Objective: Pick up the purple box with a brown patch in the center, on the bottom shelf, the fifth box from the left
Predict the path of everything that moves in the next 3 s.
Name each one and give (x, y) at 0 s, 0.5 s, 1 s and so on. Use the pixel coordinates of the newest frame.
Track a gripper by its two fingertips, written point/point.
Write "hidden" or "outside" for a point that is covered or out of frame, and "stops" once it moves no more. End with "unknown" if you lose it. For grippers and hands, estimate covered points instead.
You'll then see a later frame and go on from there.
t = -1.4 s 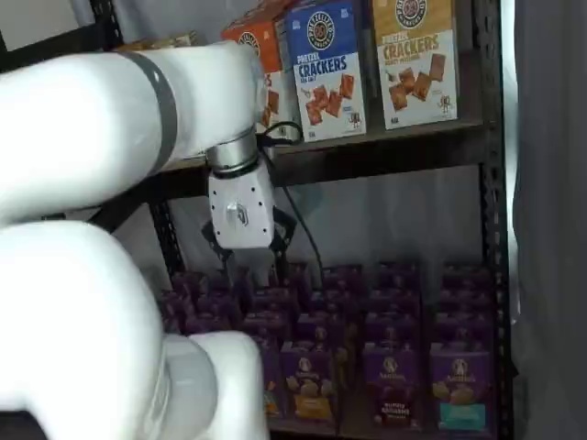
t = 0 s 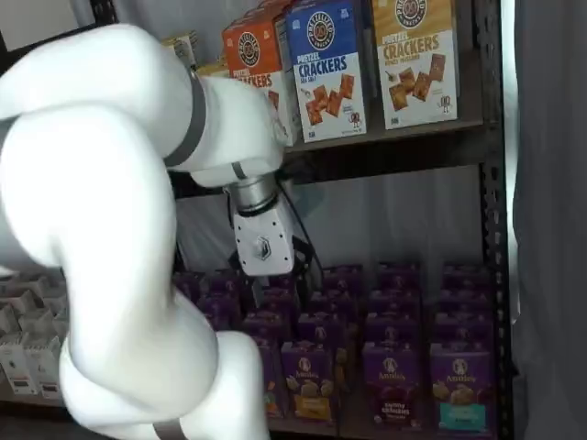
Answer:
gripper: (261, 299)/(302, 297) (270, 315)/(310, 312) (281, 334)/(320, 333) (302, 342)/(340, 340) (320, 345)/(357, 345) (333, 346)/(369, 344) (343, 344)/(378, 343)

